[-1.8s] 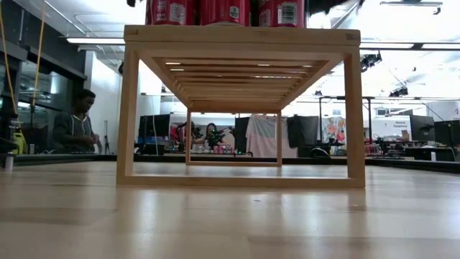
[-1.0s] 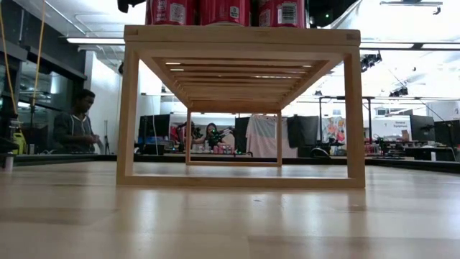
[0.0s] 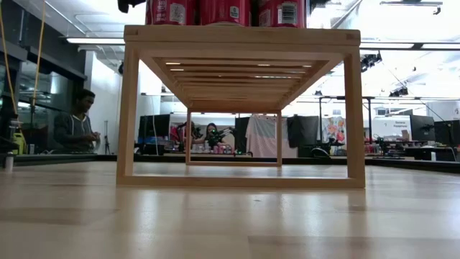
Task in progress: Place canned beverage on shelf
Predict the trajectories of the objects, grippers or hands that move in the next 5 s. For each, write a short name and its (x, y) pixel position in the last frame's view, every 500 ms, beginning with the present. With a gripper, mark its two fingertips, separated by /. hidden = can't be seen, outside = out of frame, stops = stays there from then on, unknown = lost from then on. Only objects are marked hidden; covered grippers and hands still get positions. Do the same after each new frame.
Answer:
robot's right gripper: (220, 43)/(231, 56) (274, 41)/(278, 47) (256, 70)/(257, 70) (243, 76)/(243, 76) (242, 72)/(242, 72) (299, 39)/(299, 39) (317, 8)/(317, 8) (310, 16)/(310, 16) stops

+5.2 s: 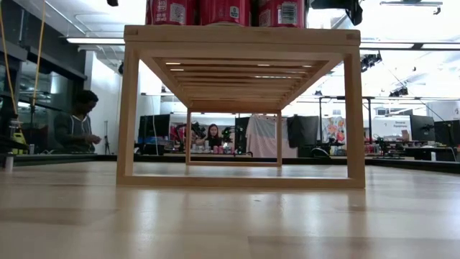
robot's right gripper: (309, 13)/(309, 13) (309, 13)/(309, 13) (318, 29)/(318, 31) (322, 15)/(324, 41) outside/(419, 12) outside outside outside outside outside outside

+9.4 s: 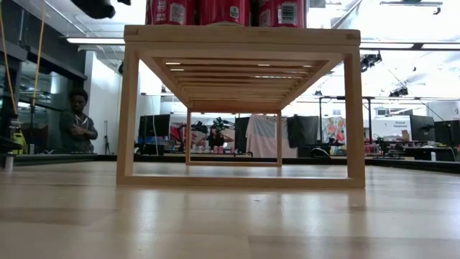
robot's right gripper: outside outside outside outside outside (274, 7)/(279, 26) (269, 17)/(271, 37) (269, 14)/(269, 37) (266, 2)/(266, 27) (299, 14)/(299, 27) (301, 49)/(301, 49)

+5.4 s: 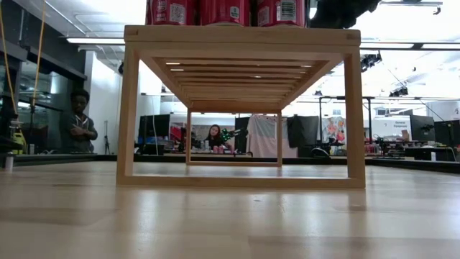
robot's right gripper: (296, 48)/(296, 48) (299, 38)/(299, 38) (310, 19)/(310, 19) (306, 28)/(306, 28) (307, 33)/(307, 33) (317, 48)/(317, 48) (318, 49)/(318, 49) (318, 49)/(318, 49) (318, 50)/(318, 50) (320, 51)/(320, 51) (322, 53)/(322, 53)

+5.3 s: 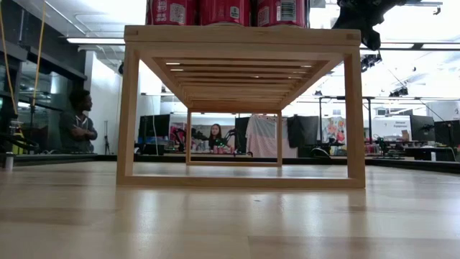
robot's right gripper: (322, 53)/(322, 53) (321, 53)/(321, 53) (321, 52)/(321, 52) (299, 12)/(299, 13) outside outside outside outside outside outside outside

